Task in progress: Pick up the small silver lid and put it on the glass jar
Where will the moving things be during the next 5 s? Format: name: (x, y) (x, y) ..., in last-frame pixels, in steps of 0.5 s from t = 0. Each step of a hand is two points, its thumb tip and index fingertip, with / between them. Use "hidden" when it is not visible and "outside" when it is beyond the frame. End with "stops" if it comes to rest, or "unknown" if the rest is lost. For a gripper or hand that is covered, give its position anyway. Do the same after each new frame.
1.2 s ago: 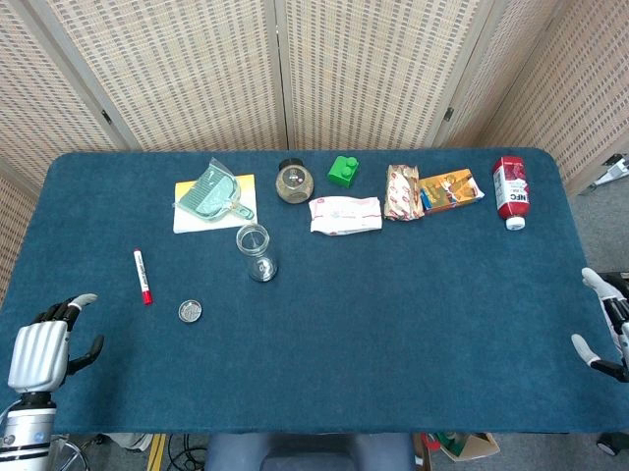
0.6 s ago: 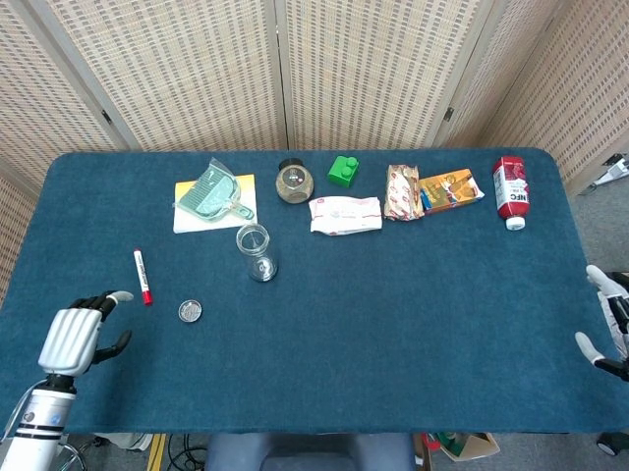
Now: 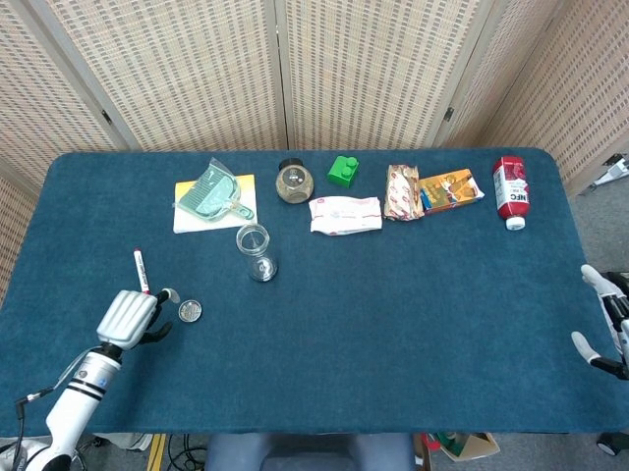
small silver lid: (190, 311) (190, 311) (190, 311) (190, 311) (190, 311) (191, 308) (192, 292) (205, 262) (229, 239) (239, 234) (243, 234)
left robot hand: (170, 324)/(178, 300) (191, 319)/(196, 301) (190, 317)/(193, 303) (188, 315)/(188, 306) (189, 315)/(190, 306) (190, 311)/(192, 302) (190, 295)/(191, 286) (202, 264)/(203, 255) (227, 242)/(228, 233) (239, 235)/(240, 227) (243, 235)/(244, 227)
right robot hand: (574, 334)/(584, 268) (579, 336)/(590, 269) (584, 338)/(595, 271) (581, 336)/(593, 269) (582, 336)/(594, 269) (583, 336)/(596, 269) (582, 335)/(595, 268) (580, 334)/(592, 267) (579, 334)/(591, 267) (582, 336)/(594, 268) (585, 337)/(597, 270)

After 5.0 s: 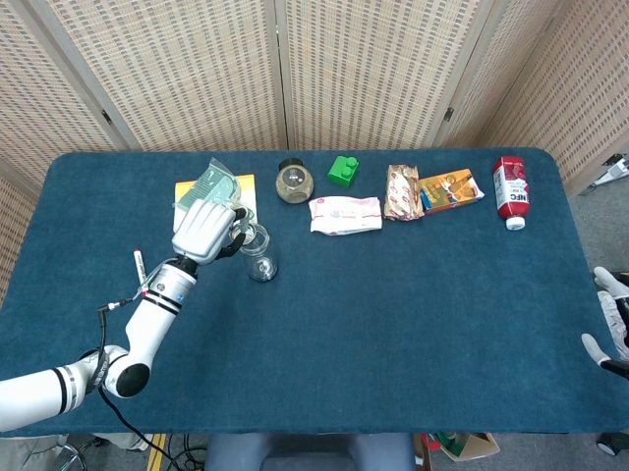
small silver lid: (243, 234) (248, 236) (250, 237) stops
left robot hand: (243, 235)/(244, 227) (247, 236)/(248, 228) (249, 238)/(250, 228) (249, 246)/(250, 228) (245, 258)/(248, 233) (245, 261)/(250, 234) (247, 263)/(251, 235) (248, 263)/(252, 236) (247, 258)/(253, 233) (248, 260)/(253, 235) (235, 258)/(241, 229)
right robot hand: (585, 337)/(597, 270) (588, 337)/(601, 270) (589, 338)/(603, 271) (590, 338)/(604, 271) (589, 338)/(603, 271) (591, 339)/(604, 271) (593, 339)/(607, 272) stops

